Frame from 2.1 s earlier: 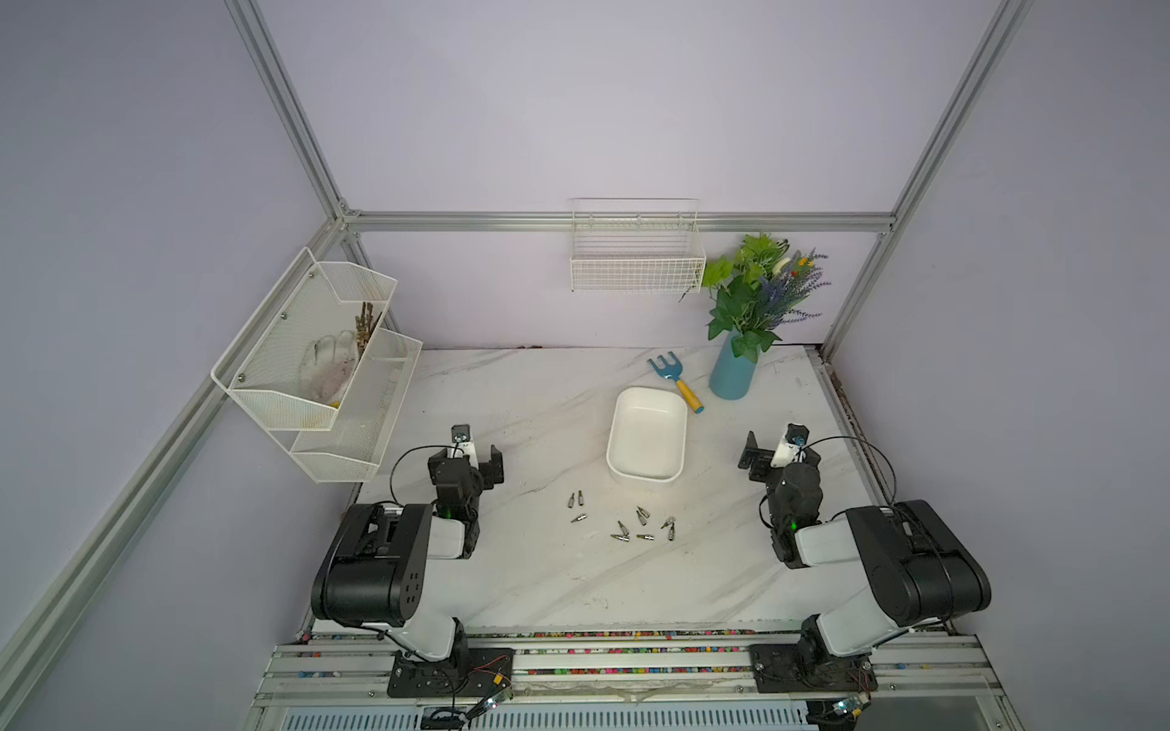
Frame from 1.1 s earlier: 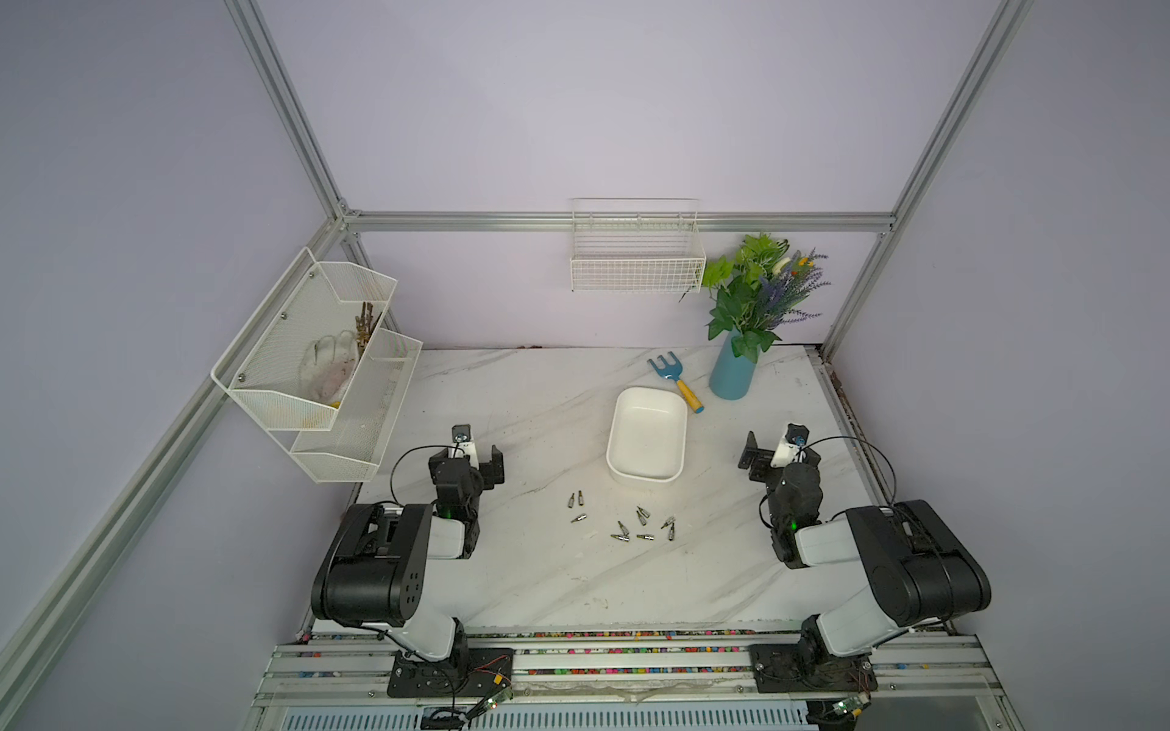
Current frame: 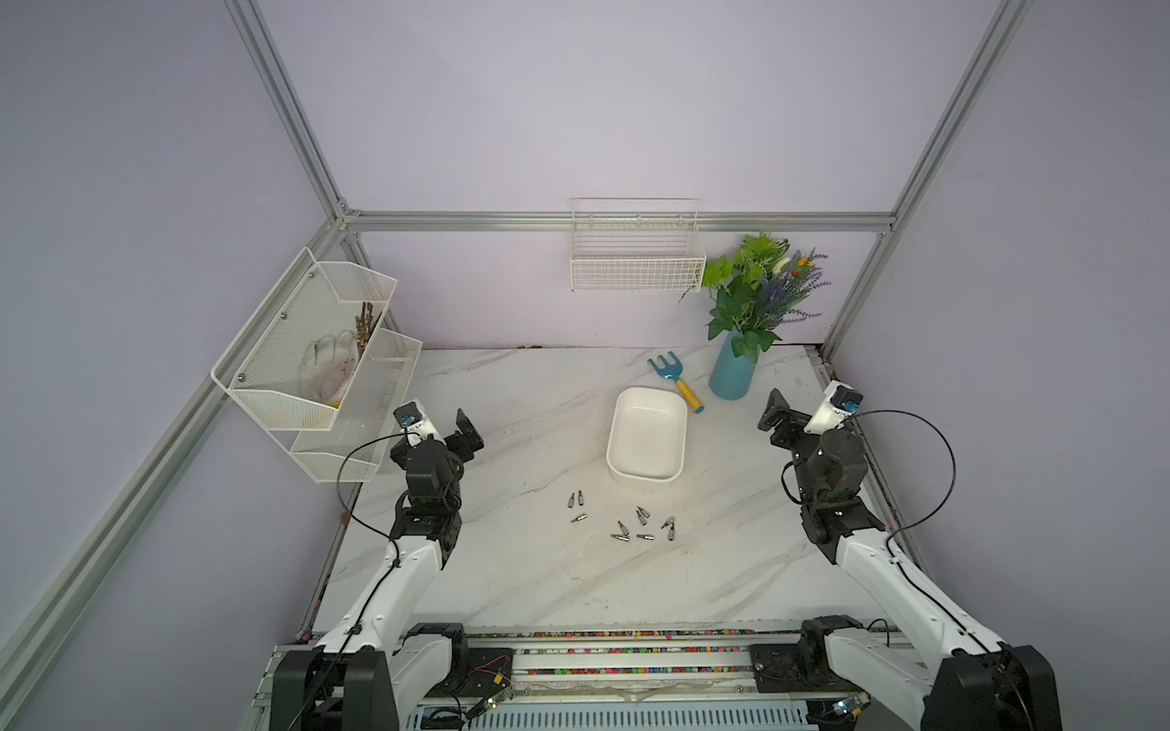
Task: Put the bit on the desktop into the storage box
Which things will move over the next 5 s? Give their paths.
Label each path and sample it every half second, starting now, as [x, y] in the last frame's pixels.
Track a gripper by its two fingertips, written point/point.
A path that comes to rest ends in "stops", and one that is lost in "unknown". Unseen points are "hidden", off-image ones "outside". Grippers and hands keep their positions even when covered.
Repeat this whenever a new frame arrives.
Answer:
robot's left gripper: [414, 432]/[461, 412] [472, 444]/[512, 429] [515, 468]/[554, 465] [507, 461]/[549, 460] stops
robot's right gripper: [772, 392]/[818, 406] [684, 433]/[720, 432] [631, 514]/[660, 496] [628, 548]/[649, 529] [636, 550]/[650, 536] [639, 550]/[649, 540] [642, 549]/[649, 543] [643, 549]/[648, 544] [639, 525]/[643, 521] [639, 461]/[644, 458] [635, 439]/[640, 438]

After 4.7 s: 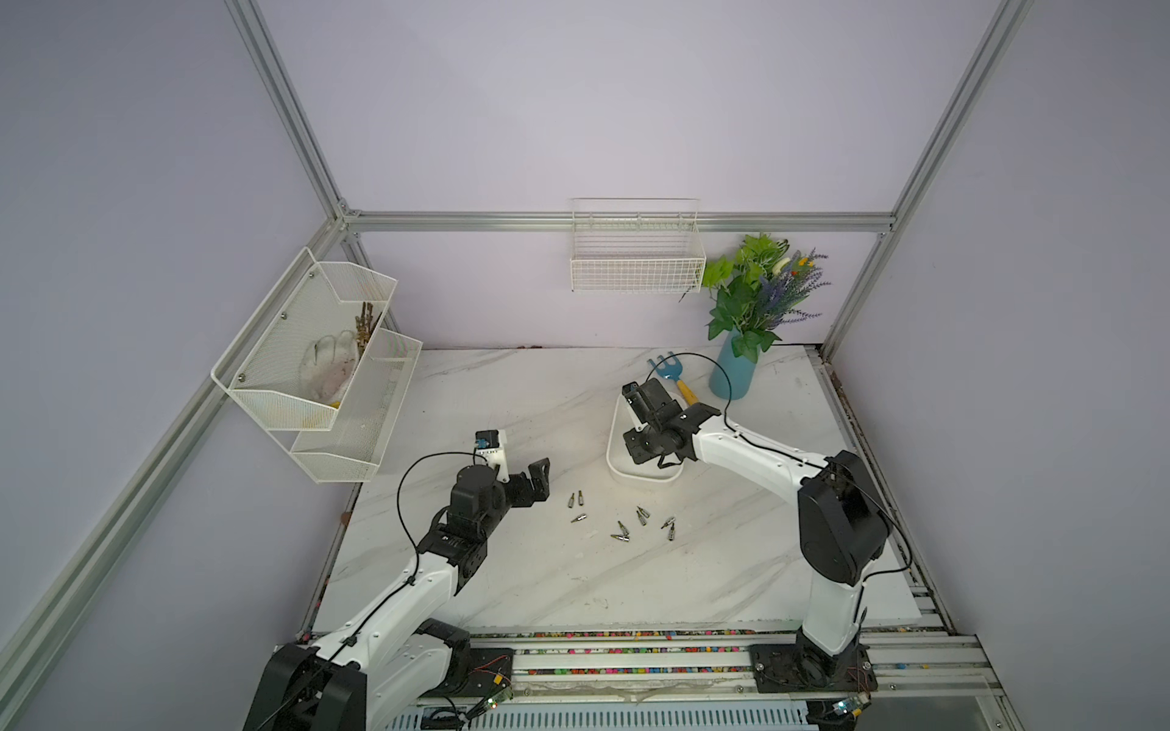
robot's left gripper: [506, 464]/[548, 461] [505, 469]/[547, 466] [511, 462]/[554, 461] [530, 476]/[574, 480] [545, 490]/[580, 495] [558, 497]/[581, 501] [563, 502]/[576, 505] [564, 502]/[572, 503] [564, 501]/[570, 502] [572, 475]/[578, 475] [628, 433]/[634, 434]
robot's right gripper: [636, 443]/[641, 441] [631, 435]/[648, 430] [656, 430]/[683, 424] [683, 466]/[727, 463] [686, 457]/[730, 458] stops

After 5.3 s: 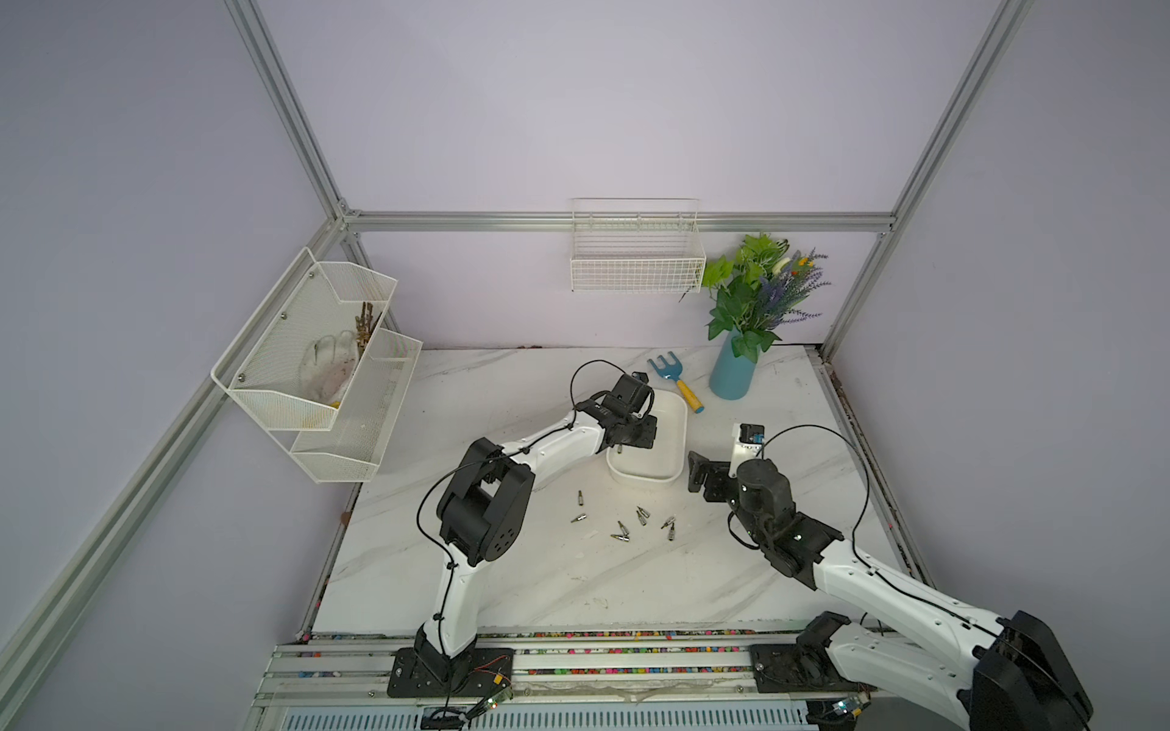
robot's left gripper: [642, 431]/[649, 432] [621, 435]/[651, 441] [576, 469]/[615, 483] [566, 506]/[597, 519] [570, 513]/[596, 525] [576, 514]/[596, 524] [581, 517]/[596, 524] [582, 524]/[594, 530] [580, 526]/[589, 530] [580, 526]/[586, 528] [581, 512]/[586, 514]

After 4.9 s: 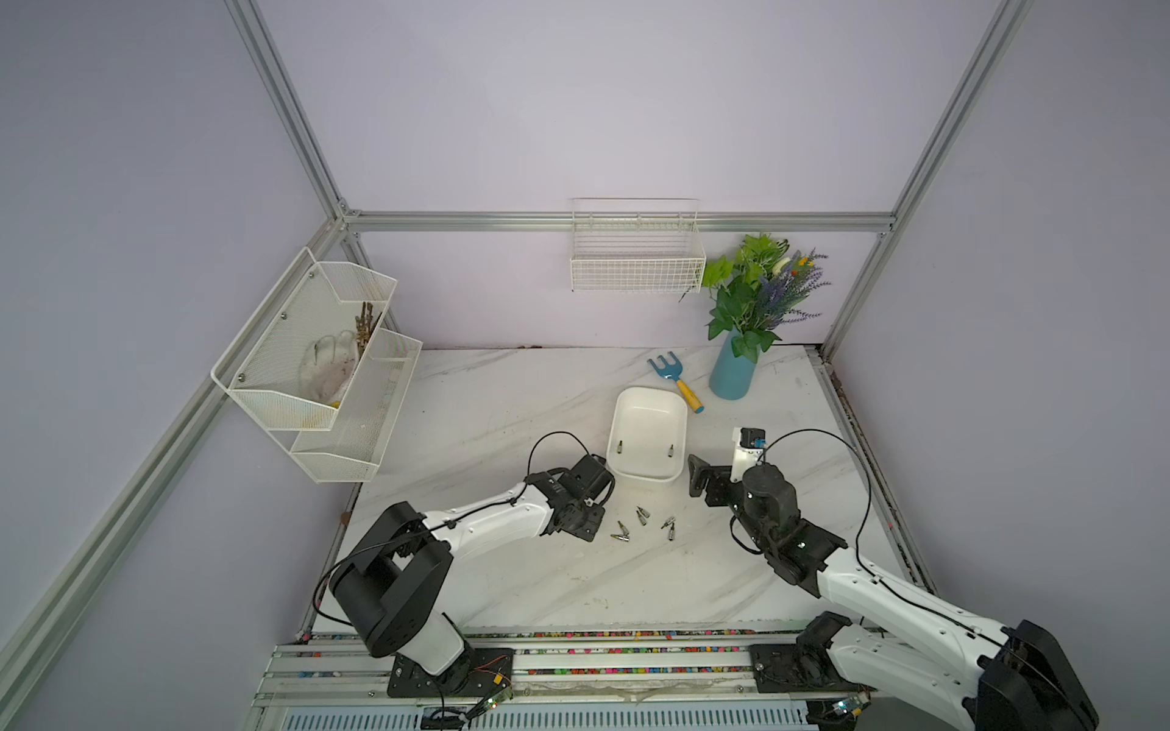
robot's left gripper: [579, 518]/[585, 520] [621, 453]/[627, 456] [643, 437]/[656, 442] [603, 434]/[643, 445] [554, 472]/[598, 477] [558, 487]/[592, 487] [571, 495]/[589, 495] [575, 498]/[587, 498] [575, 500]/[582, 500] [573, 501]/[578, 501] [591, 468]/[596, 468]

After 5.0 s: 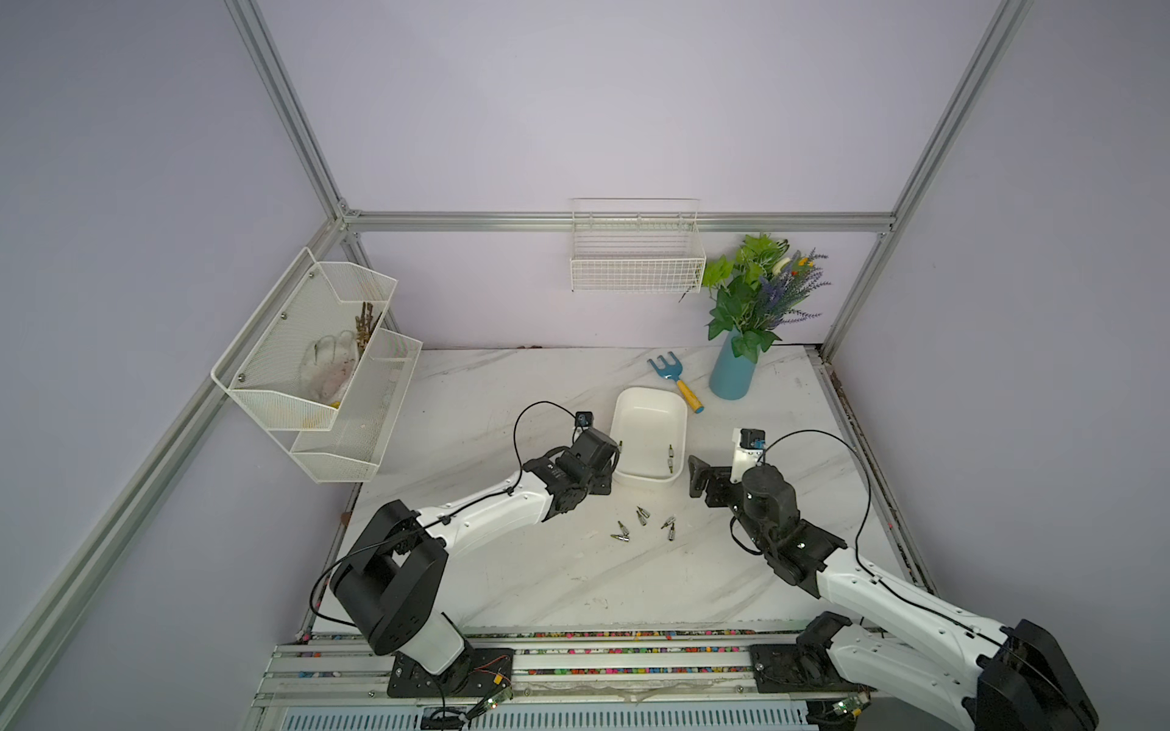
robot's left gripper: [591, 468]/[596, 468] [644, 432]/[648, 433] [631, 430]/[656, 434] [560, 438]/[607, 443] [519, 468]/[566, 472] stops
robot's right gripper: [691, 458]/[735, 458] [691, 458]/[735, 458] [691, 457]/[736, 458] [685, 461]/[729, 459] [655, 481]/[689, 477] [653, 528]/[680, 524] [660, 534]/[680, 532] [663, 535]/[678, 534] [669, 534]/[679, 533] [674, 535]/[681, 535] [683, 525]/[689, 525]

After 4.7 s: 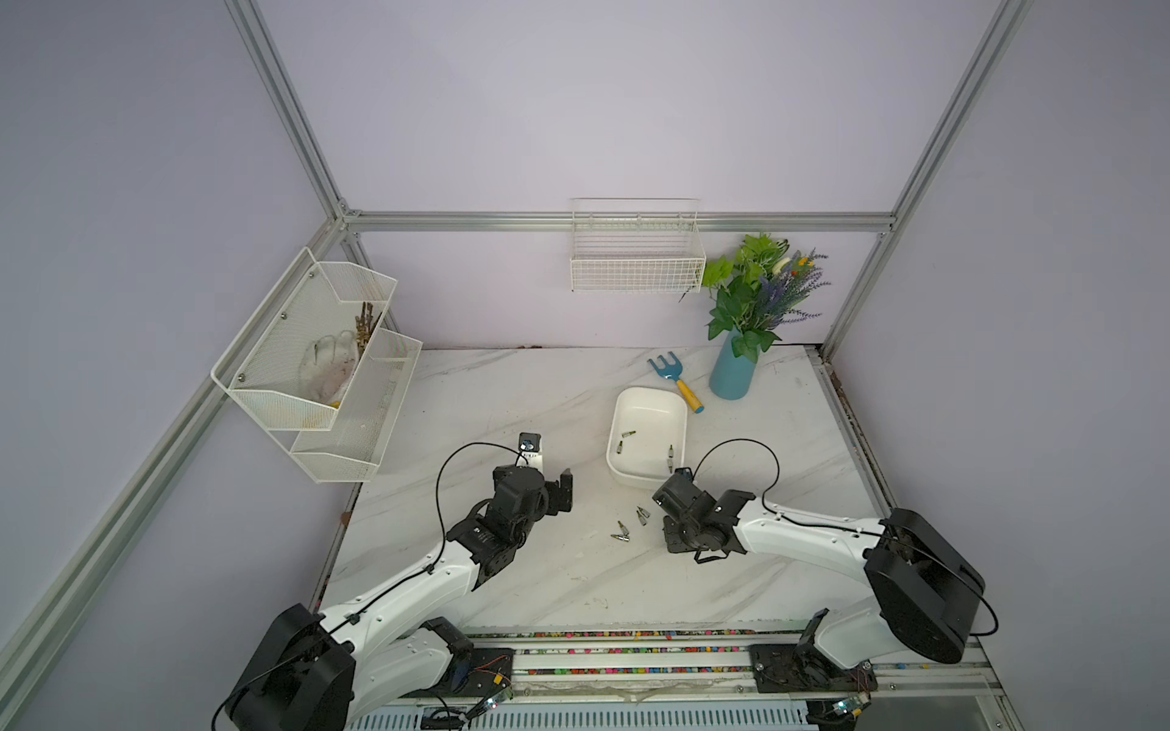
robot's right gripper: [678, 534]/[684, 533] [680, 506]/[687, 506] [656, 449]/[661, 449] [643, 434]/[666, 435] [661, 500]/[686, 498] [667, 531]/[689, 532] [662, 531]/[682, 533] [663, 527]/[680, 528] [660, 518]/[672, 518] [668, 522]/[676, 522] [670, 523]/[675, 522]

